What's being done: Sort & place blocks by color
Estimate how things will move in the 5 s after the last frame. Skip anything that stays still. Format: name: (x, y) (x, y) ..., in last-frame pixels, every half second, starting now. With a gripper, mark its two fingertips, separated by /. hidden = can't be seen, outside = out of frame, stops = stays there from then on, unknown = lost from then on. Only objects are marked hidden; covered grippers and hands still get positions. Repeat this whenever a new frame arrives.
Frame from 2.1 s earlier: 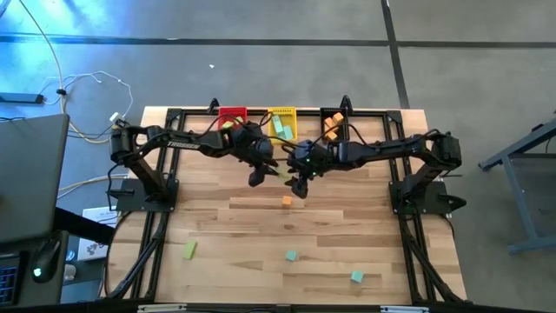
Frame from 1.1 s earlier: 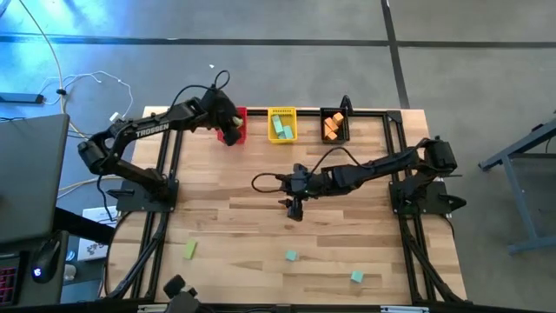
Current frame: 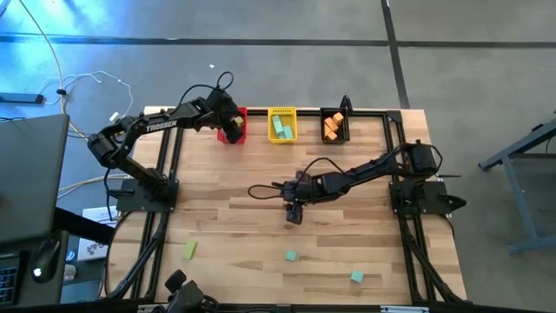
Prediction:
green rectangular block: (236, 123) (236, 123) hidden hidden hidden (226, 131) stops
robot's left gripper: (231, 119)/(236, 125) (231, 118)/(237, 126) (228, 114)/(234, 122) (229, 127)/(234, 135) (232, 146)/(235, 155) (229, 170)/(229, 180) (220, 192)/(219, 202) (205, 205)/(208, 216) (193, 220)/(199, 229) (183, 232)/(191, 239) (185, 239)/(195, 244)
robot's right gripper: (285, 206)/(287, 195) (286, 208)/(288, 199) (284, 204)/(285, 199) (285, 192)/(287, 187) (300, 154)/(303, 150) (322, 134)/(326, 131) (333, 133)/(337, 130) (330, 130)/(339, 124) (323, 126)/(332, 120) (311, 144)/(319, 138) (302, 175)/(306, 165)

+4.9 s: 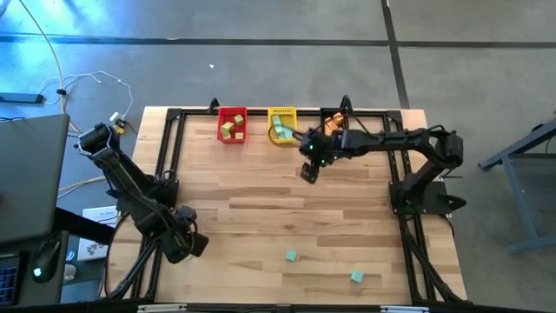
green rectangular block: (189, 250) hidden hidden hidden (222, 193) (228, 157) (235, 131) hidden hidden hidden hidden
robot's left gripper: (186, 238)/(196, 243) (184, 244)/(194, 248) (186, 247)/(195, 251) (194, 243)/(199, 245) (219, 203)/(223, 207) (227, 156)/(232, 159) (233, 126)/(237, 130) (233, 118)/(237, 121) (232, 121)/(236, 123) (235, 119)/(242, 124) (248, 137)/(254, 143)
robot's right gripper: (303, 169)/(308, 160) (301, 191)/(304, 180) (301, 195)/(303, 184) (302, 213)/(301, 201) (299, 220)/(296, 207) (288, 218)/(286, 205) (281, 204)/(283, 191) (281, 202)/(283, 190) (281, 217)/(283, 204) (286, 239)/(286, 226) (290, 252)/(287, 237)

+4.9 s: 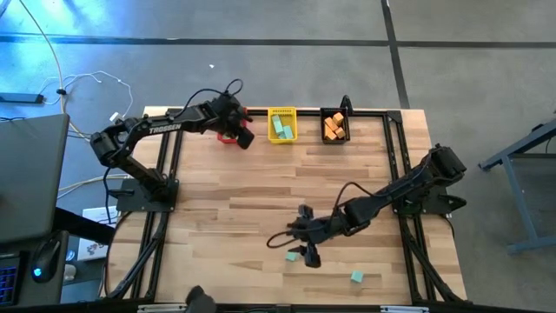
teal cube: (291, 256) (291, 256) (291, 256) (291, 256) (291, 256) (291, 257) (290, 257) (284, 250) (279, 238) (273, 229) (270, 199)
robot's left gripper: (244, 130)/(251, 136) (251, 165)/(255, 172) (251, 183)/(252, 192) (249, 183)/(250, 192) (249, 183)/(250, 192) (249, 180)/(251, 189) (249, 179)/(251, 188) (250, 175)/(251, 185) (245, 151)/(249, 162) (241, 140)/(245, 151) (240, 138)/(245, 148)
robot's right gripper: (288, 249)/(287, 235) (294, 251)/(287, 238) (291, 251)/(283, 239) (294, 258)/(284, 248) (296, 260)/(286, 251) (295, 262)/(285, 253) (294, 262)/(288, 256) (286, 253)/(283, 247) (279, 242)/(278, 236) (272, 233)/(272, 227) (269, 208)/(271, 202)

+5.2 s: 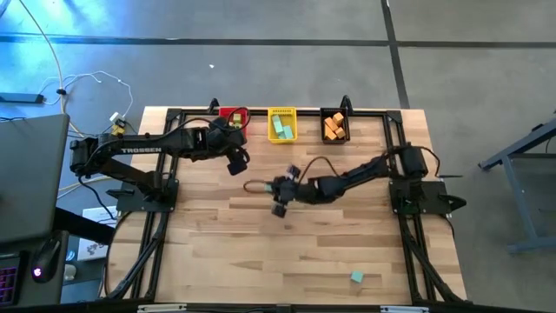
teal cube: (269, 187) (275, 161) (282, 135) hidden hidden hidden hidden (284, 135) stops
robot's left gripper: (240, 138)/(245, 149) (235, 144)/(240, 154) (236, 149)/(240, 159) (238, 158)/(243, 168) (241, 169)/(245, 179) (242, 186)/(244, 197) (242, 188)/(243, 199) (242, 188)/(243, 199) (242, 187)/(243, 199) (243, 186)/(245, 198) (249, 187)/(252, 197)
robot's right gripper: (268, 192)/(270, 187) (271, 165)/(273, 160) (279, 137)/(282, 133) (285, 125)/(289, 123) (284, 129)/(288, 127) (285, 129)/(290, 126) (280, 129)/(287, 123) (287, 154)/(294, 147) (305, 204)/(310, 195) (320, 240)/(326, 229) (342, 266)/(347, 255)

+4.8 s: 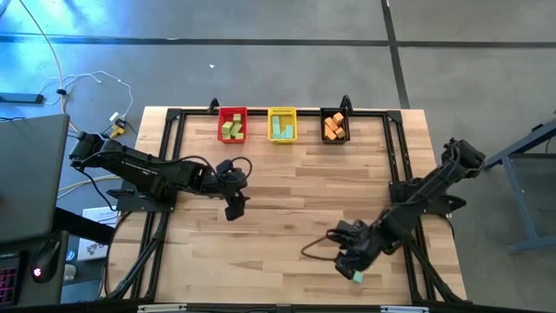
teal cube: (357, 276) hidden (357, 276) (357, 276) (356, 276) hidden hidden hidden hidden (283, 126) hidden
robot's left gripper: (246, 186)/(249, 198) (252, 187)/(257, 197) (254, 187)/(258, 197) (254, 187)/(259, 196) (255, 186)/(259, 196) (254, 186)/(257, 197) (252, 186)/(253, 199) (234, 193)/(231, 206) (225, 192)/(222, 205) stops
robot's right gripper: (333, 259)/(339, 248) (351, 274)/(356, 262) (359, 275)/(365, 263) (354, 282)/(359, 269) (354, 284)/(358, 272) (352, 277)/(355, 272) (321, 254)/(325, 250) (279, 208)/(282, 203) (269, 144)/(272, 141) (279, 130)/(283, 128) (276, 129)/(285, 125)

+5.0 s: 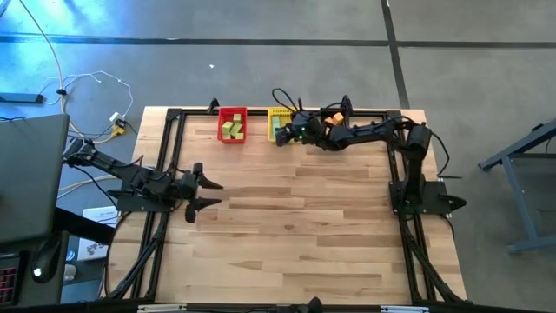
robot's left gripper: (223, 189)/(222, 201) (218, 188)/(215, 200) (214, 185)/(211, 198) (212, 187)/(208, 200) (212, 188)/(209, 201) (213, 173)/(213, 187) (214, 163)/(216, 175) (216, 167)/(217, 179) stops
robot's right gripper: (276, 129)/(285, 125) (271, 140)/(276, 131) (303, 159)/(306, 145) (334, 177)/(336, 163) (341, 187)/(342, 174) (349, 181)/(351, 168) (353, 170)/(358, 159) stops

